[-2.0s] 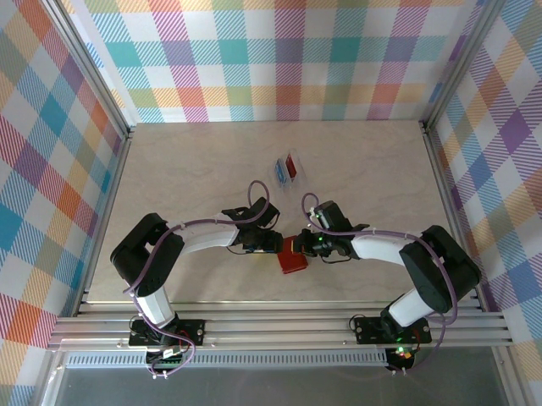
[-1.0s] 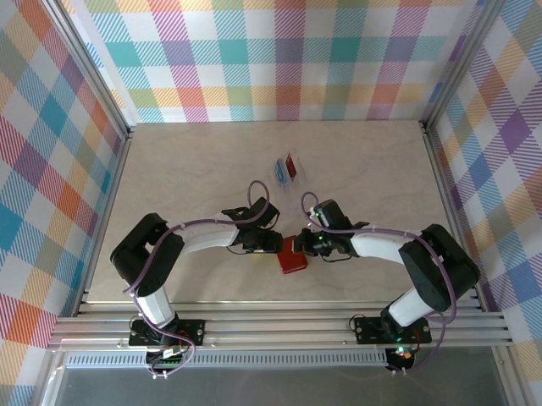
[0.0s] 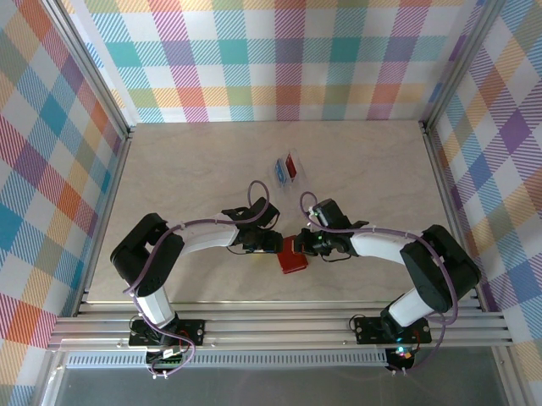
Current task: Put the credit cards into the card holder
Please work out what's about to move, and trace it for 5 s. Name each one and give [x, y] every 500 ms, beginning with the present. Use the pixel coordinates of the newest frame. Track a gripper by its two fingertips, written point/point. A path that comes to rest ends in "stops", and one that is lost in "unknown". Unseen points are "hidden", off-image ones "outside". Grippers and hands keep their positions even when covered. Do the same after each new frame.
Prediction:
robot's left gripper: [263, 249]/[278, 249] [263, 249]/[278, 249] [263, 249]/[278, 249] [263, 249]/[278, 249] [263, 249]/[278, 249] [257, 246]/[274, 245] [226, 223]/[256, 220] [198, 220]/[228, 211] [165, 212]/[197, 202] [154, 216]/[185, 206] [148, 220]/[177, 210]
robot's right gripper: [294, 248]/[294, 248] [294, 248]/[294, 248] [294, 248]/[294, 248] [293, 248]/[294, 248] [294, 248]/[294, 248] [291, 248]/[292, 248] [290, 248]/[293, 248] [283, 247]/[293, 247] [266, 234]/[291, 231] [313, 191]/[342, 189] [359, 204]/[390, 205]

